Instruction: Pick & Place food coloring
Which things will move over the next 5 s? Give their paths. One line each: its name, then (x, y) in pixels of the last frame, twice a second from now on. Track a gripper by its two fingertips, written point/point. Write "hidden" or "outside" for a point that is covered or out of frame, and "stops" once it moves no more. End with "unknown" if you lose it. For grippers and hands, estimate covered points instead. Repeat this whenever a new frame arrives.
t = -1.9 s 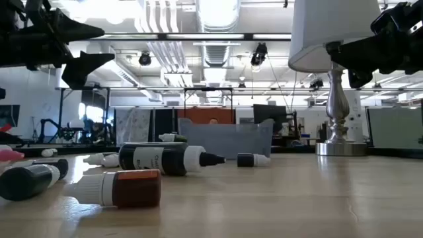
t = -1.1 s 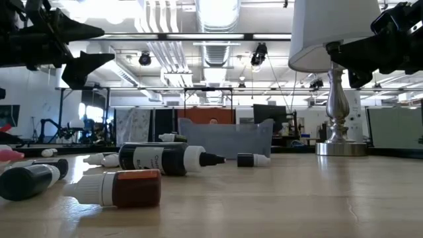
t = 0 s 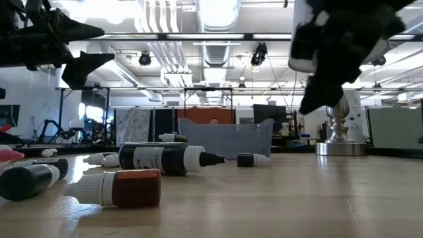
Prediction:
small dark bottle with white cap: (253, 160) (253, 160) (253, 160) (254, 159) (279, 158) (290, 158) (289, 158) (291, 158) (282, 133) (264, 95) hidden
robot's right gripper: (300, 110)/(298, 115) (258, 144)/(257, 146) (263, 170)/(260, 168) (260, 146)/(260, 146) (249, 95)/(249, 95) (322, 113)/(305, 114) (301, 160)/(278, 149) (300, 169)/(281, 163) (299, 170)/(296, 169) (235, 89)/(237, 91) (241, 80)/(249, 91)

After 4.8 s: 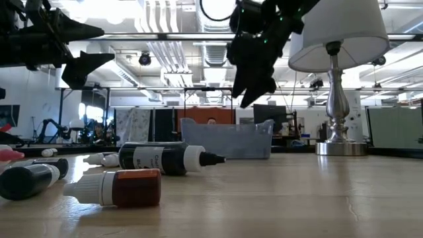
small white-labelled dropper bottle: (101, 159) (101, 159) (101, 159) (101, 159) (101, 159) (101, 159) (101, 159) (103, 149) (148, 111) (212, 99) (214, 153)
robot's left gripper: (114, 60)/(107, 40) (112, 40)/(104, 14) (66, 88)/(66, 62) (78, 106)/(89, 84) (84, 150)/(99, 137) (95, 156)/(108, 150) (94, 165)/(107, 162) (96, 165)/(101, 165) (143, 84)/(144, 83) (210, 107)/(215, 103) (96, 86)/(109, 93)
robot's right gripper: (233, 97)/(241, 107) (259, 76)/(267, 87) (274, 83)/(284, 89) (316, 113)/(325, 114) (333, 122)/(333, 120) (293, 81)/(299, 91) (298, 77)/(303, 87) (294, 75)/(299, 85) (286, 59)/(293, 71) (288, 40)/(295, 54) (277, 80)/(292, 93)

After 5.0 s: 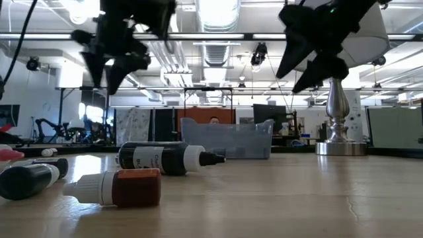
small white-capped dropper bottle: (50, 153) (50, 153) (50, 153) (50, 153) (51, 153) (75, 144) (152, 118) (213, 99) hidden hidden hidden
robot's left gripper: (96, 86)/(109, 93) (51, 125)/(74, 128) (39, 138)/(63, 143) (44, 147)/(67, 151) (45, 150)/(60, 154) (47, 155)/(53, 157) (174, 92)/(178, 89) (216, 112)/(220, 110) (217, 89)/(223, 88) (157, 33)/(158, 24) (108, 27)/(104, 15)
robot's right gripper: (277, 80)/(292, 93) (272, 80)/(289, 93) (272, 82)/(289, 94) (271, 82)/(289, 94) (271, 82)/(289, 94) (272, 83)/(289, 95) (274, 70)/(289, 84) (283, 61)/(289, 80) (278, 36)/(276, 63) outside/(203, 46) (49, 89)/(107, 124)

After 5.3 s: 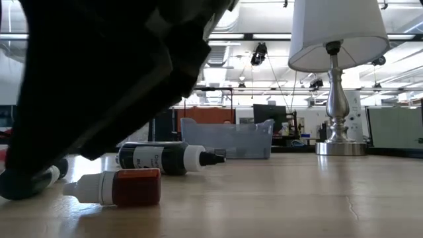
small red-orange bottle with white cap: (114, 188) (125, 180) (168, 120) (221, 85) hidden hidden hidden hidden hidden hidden hidden
large black food coloring bottle: (169, 159) (169, 159) (169, 159) (169, 159) (169, 159) (169, 159) (169, 159) (169, 159) (169, 158) (178, 142) (198, 117)
robot's left gripper: (101, 38)/(96, 26) (97, 40)/(90, 28) (91, 56)/(85, 46) (92, 79)/(93, 62) (109, 114)/(112, 102) (79, 129)/(34, 129) (154, 125)/(136, 129) (197, 141)/(181, 143) (198, 163)/(184, 166) (197, 169)/(189, 173) (231, 88)/(235, 86)
robot's right gripper: (26, 166)/(87, 153) (85, 214)/(106, 199) (141, 54)/(145, 57) (224, 101)/(226, 101) (232, 116)/(235, 119) (245, 83)/(239, 88) (254, 83)/(254, 90) (269, 83)/(272, 89) (281, 94)/(288, 98) (276, 92)/(285, 96) (272, 62)/(287, 72)

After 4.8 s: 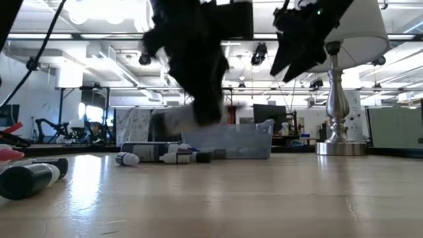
large black food coloring bottle: (194, 118) (204, 115) (214, 113) (219, 113) (224, 113) (228, 113) (230, 112) (231, 112) (235, 110) (245, 104) (254, 99)
robot's left gripper: (223, 119)/(220, 121) (227, 47)/(233, 37) (220, 90)/(226, 82) (241, 116)/(249, 111) (238, 102)/(245, 96) (241, 97)/(248, 92) (244, 93)/(251, 89) (245, 95)/(253, 91) (246, 92)/(253, 88) (249, 92)/(256, 88) (227, 117)/(235, 116)
robot's right gripper: (271, 76)/(283, 82) (276, 67)/(290, 77) (268, 73)/(281, 89) (257, 94)/(268, 108) (249, 89)/(264, 109) (232, 81)/(261, 109) (231, 76)/(254, 101) (235, 81)/(251, 97) (235, 85)/(250, 100) (238, 89)/(247, 98) (267, 94)/(275, 100)

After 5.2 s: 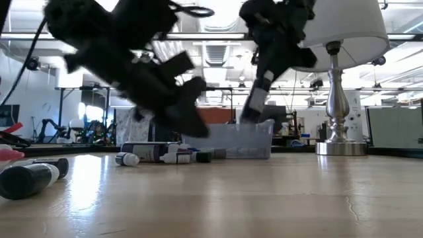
large black food coloring bottle: (258, 97) (253, 112) (248, 128) stops
large pink food coloring bottle: (4, 155) (4, 155) (4, 155) (4, 155) (3, 155) (2, 155) (1, 155) (9, 148) (32, 131) (62, 111) (110, 85)
robot's left gripper: (201, 129)/(209, 129) (159, 87)/(165, 79) (127, 81)/(132, 70) (94, 111)/(97, 102) (8, 136)/outside (0, 101)/outside (1, 132)/outside outside outside (109, 81)/(111, 80) (115, 81)/(120, 78)
robot's right gripper: (257, 80)/(264, 85) (241, 101)/(244, 103) (249, 109)/(254, 110) (260, 86)/(262, 88) (261, 95)/(262, 99) (257, 94)/(259, 96) (270, 125)/(272, 125) (258, 121)/(262, 123) (256, 120)/(260, 122) (224, 57)/(238, 66) (209, 56)/(222, 67)

